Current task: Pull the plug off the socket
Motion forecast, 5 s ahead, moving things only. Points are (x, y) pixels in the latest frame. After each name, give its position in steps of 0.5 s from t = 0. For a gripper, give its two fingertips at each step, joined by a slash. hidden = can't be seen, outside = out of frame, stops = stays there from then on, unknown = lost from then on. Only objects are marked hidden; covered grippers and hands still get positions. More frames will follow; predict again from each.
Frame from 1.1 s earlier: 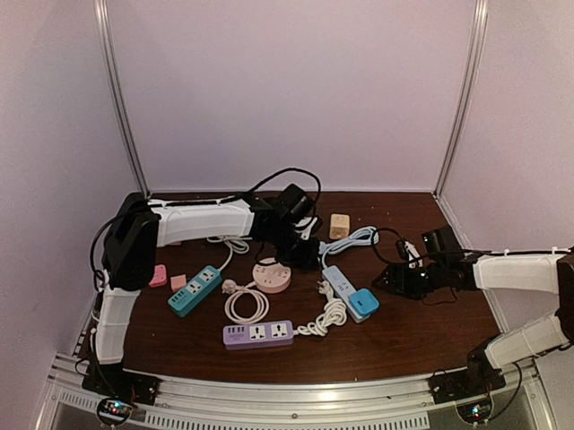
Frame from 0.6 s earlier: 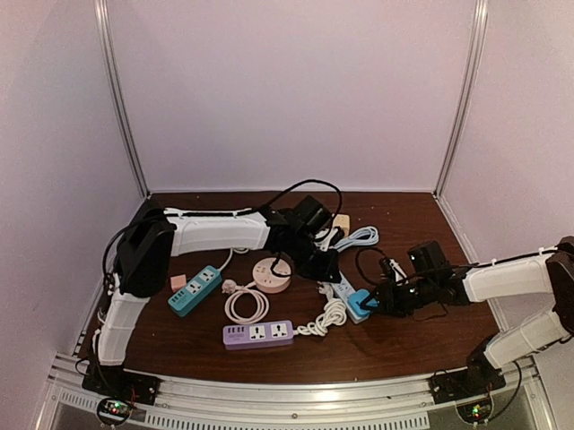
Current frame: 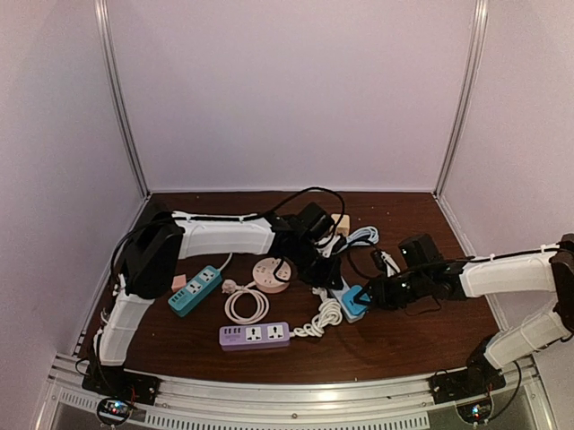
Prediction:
blue square plug adapter: (357, 300) (356, 300) (355, 300) (356, 299) (358, 296) (360, 283) (379, 265) (406, 248) (417, 261) (418, 268) (416, 269)
robot's left gripper: (340, 289)/(343, 289) (342, 292)/(345, 292) (345, 292)/(347, 292) (342, 293)/(345, 294) (343, 292)/(345, 293) (341, 292)/(343, 292) (336, 285)/(339, 286) (314, 251)/(319, 252) (281, 240)/(286, 241) (278, 243)/(282, 244) (276, 244)/(280, 245)
robot's right gripper: (354, 302)/(363, 303) (351, 299)/(358, 300) (352, 299)/(355, 299) (353, 298)/(356, 299) (356, 296)/(359, 297) (355, 282)/(358, 283) (380, 255)/(383, 256) (405, 244)/(410, 245) (418, 259)/(423, 258) (411, 263)/(422, 260) (401, 258)/(416, 257)

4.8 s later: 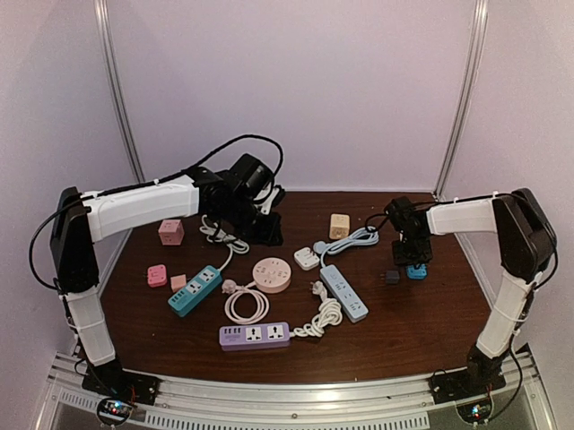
robot's left gripper: (277, 243)/(282, 243) (272, 246)/(277, 246) (254, 241)/(263, 242) (206, 220)/(240, 223) (183, 221)/(216, 221) (159, 226)/(192, 226) (141, 231)/(174, 236) (125, 241)/(156, 244) (129, 235)/(160, 239) (132, 232)/(162, 237) (133, 232)/(162, 237)
robot's right gripper: (404, 262)/(418, 260) (389, 252)/(411, 251) (378, 235)/(409, 237) (404, 211)/(435, 216) (446, 214)/(477, 221) (439, 238)/(468, 240) (434, 230)/(464, 231) stops

